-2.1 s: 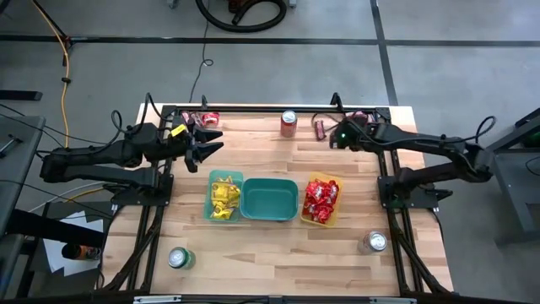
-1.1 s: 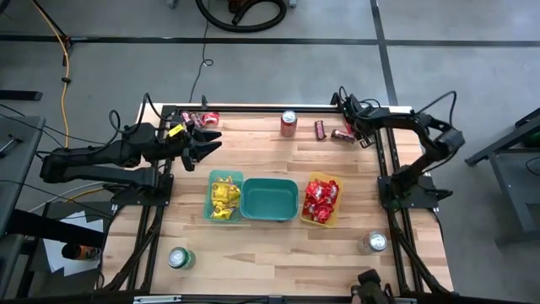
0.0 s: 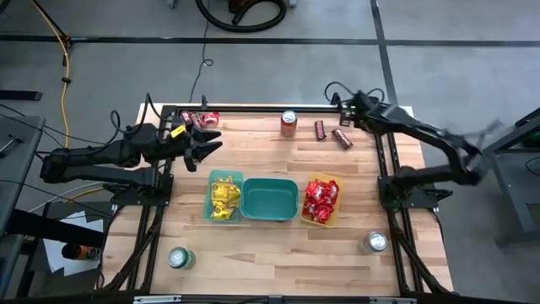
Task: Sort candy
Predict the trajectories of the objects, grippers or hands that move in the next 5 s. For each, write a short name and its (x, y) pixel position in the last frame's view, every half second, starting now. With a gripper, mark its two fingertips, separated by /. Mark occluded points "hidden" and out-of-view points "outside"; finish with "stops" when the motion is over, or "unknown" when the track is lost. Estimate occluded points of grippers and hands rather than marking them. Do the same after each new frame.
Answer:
red wrapped candy: hidden hidden (330, 150) (327, 180) (325, 192) stops
robot's left gripper: (221, 134)/(222, 143) (219, 129)/(220, 139) (220, 130)/(221, 139) (220, 131)/(222, 140) (221, 131)/(222, 141) (221, 131)/(222, 141) (221, 131)/(222, 141) (223, 131)/(225, 140) (218, 112)/(226, 119) (206, 118)/(215, 123) (207, 114)/(215, 119)
robot's right gripper: (360, 121)/(360, 121) (336, 131)/(336, 131) (330, 143)/(330, 143) (323, 178)/(323, 178) (333, 211)/(333, 211) (329, 211)/(332, 202) (289, 175)/(288, 163) (286, 171)/(285, 157) (285, 164)/(285, 151) (286, 165)/(286, 153) (286, 167)/(287, 155)

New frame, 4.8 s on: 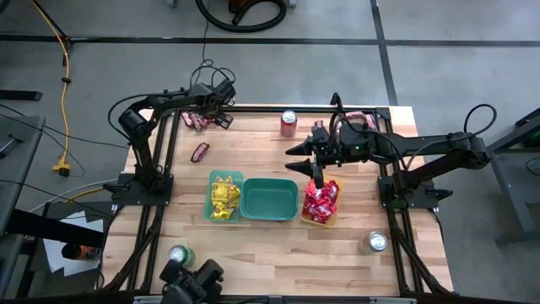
red wrapped candy: (210, 118) (210, 118) hidden hidden hidden hidden hidden (238, 126) (244, 138) (250, 150) (256, 159)
robot's left gripper: (206, 115)/(214, 120) (207, 113)/(216, 118) (207, 113)/(216, 116) (209, 110)/(218, 113) (208, 124)/(217, 125) (210, 119)/(219, 119) (220, 120)/(220, 120) (235, 140)/(235, 140) (242, 158)/(242, 158) (255, 163)/(255, 163) (255, 166)/(255, 166)
robot's right gripper: (286, 166)/(286, 154) (287, 167)/(287, 155) (287, 167)/(288, 155) (287, 167)/(288, 155) (288, 167)/(289, 155) (288, 167)/(289, 155) (288, 167)/(289, 155) (288, 166)/(289, 154) (270, 164)/(272, 151) (256, 167)/(258, 155) (257, 163)/(261, 153)

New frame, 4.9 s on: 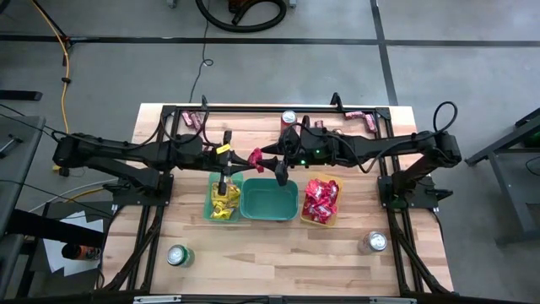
red wrapped candy: (256, 160) (256, 158) (273, 147) (303, 159) (316, 179) (315, 188) stops
robot's left gripper: (255, 167)/(255, 167) (255, 163)/(255, 163) (245, 147)/(247, 159) (226, 139)/(230, 150) (229, 138)/(233, 148) (228, 136)/(233, 146) (224, 123)/(229, 133) (195, 134)/(204, 139) (189, 144)/(199, 149) (194, 148)/(203, 151) (203, 149)/(204, 149)
robot's right gripper: (257, 162)/(261, 151) (259, 159)/(259, 156) (271, 148)/(271, 148) (305, 148)/(305, 148) (328, 190)/(328, 190) (329, 193)/(332, 190) (310, 174)/(317, 163) (304, 151)/(312, 140) stops

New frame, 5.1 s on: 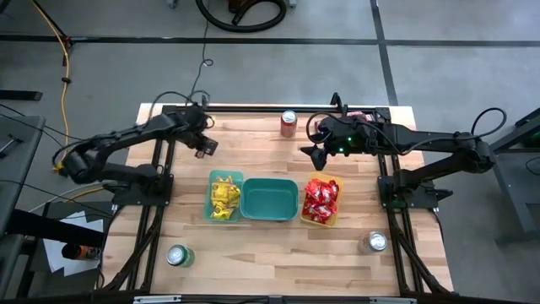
pink and brown candy bar: hidden hidden hidden hidden hidden (342, 139) (342, 139) (342, 139) (342, 139) (341, 138) (328, 131)
pink and brown candy bar: (202, 149) (222, 160) (242, 172) (262, 183) (270, 194) (275, 196) stops
robot's left gripper: (205, 146)/(205, 146) (228, 130)/(228, 130) (253, 153)/(253, 153) (261, 181)/(261, 181) (268, 191)/(268, 195) (259, 169)/(259, 179) (240, 139)/(241, 148) (234, 138)/(236, 147) stops
robot's right gripper: (301, 149)/(309, 139) (287, 141)/(292, 130) (266, 156)/(269, 143) (275, 143)/(278, 129) (279, 144)/(282, 130) (286, 141)/(291, 129) (320, 132)/(332, 127) (338, 133)/(350, 127) (339, 144)/(350, 139) (340, 145)/(349, 142) (336, 134)/(337, 133)

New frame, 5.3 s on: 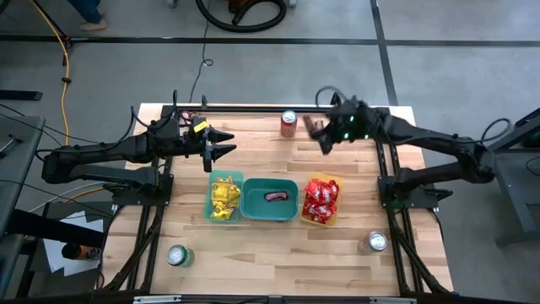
pink and brown candy bar: (310, 126) (278, 188) (273, 193) (279, 213) stops
robot's left gripper: (234, 137)/(236, 146) (234, 137)/(236, 146) (234, 137)/(236, 146) (234, 137)/(236, 146) (234, 137)/(236, 146) (232, 131)/(236, 137) (203, 126)/(212, 128) (196, 130)/(204, 128) (196, 129)/(203, 126) (208, 132)/(208, 132) (211, 127)/(211, 127)
robot's right gripper: (312, 135)/(312, 135) (281, 195)/(281, 194) (282, 199)/(282, 194) (277, 193)/(278, 178) (268, 165)/(270, 148) (270, 166)/(272, 149) (274, 164)/(277, 148) stops

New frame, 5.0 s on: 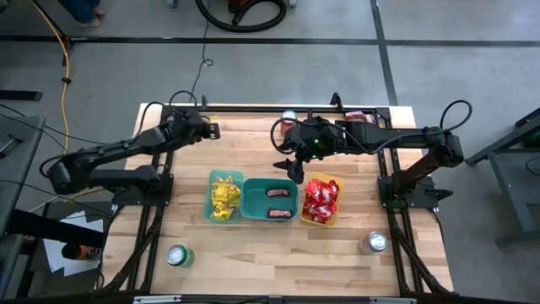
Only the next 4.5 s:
pink and brown candy bar: hidden hidden hidden hidden hidden hidden hidden hidden (230, 141) (247, 169)
robot's left gripper: (211, 127)/(211, 127) (203, 124)/(203, 124) (205, 124)/(205, 124) (208, 133)/(208, 133) (227, 158)/(227, 158) (228, 145)/(230, 145) (223, 146)/(232, 146) (229, 150)/(236, 150) (232, 131)/(232, 131) (243, 169)/(243, 169)

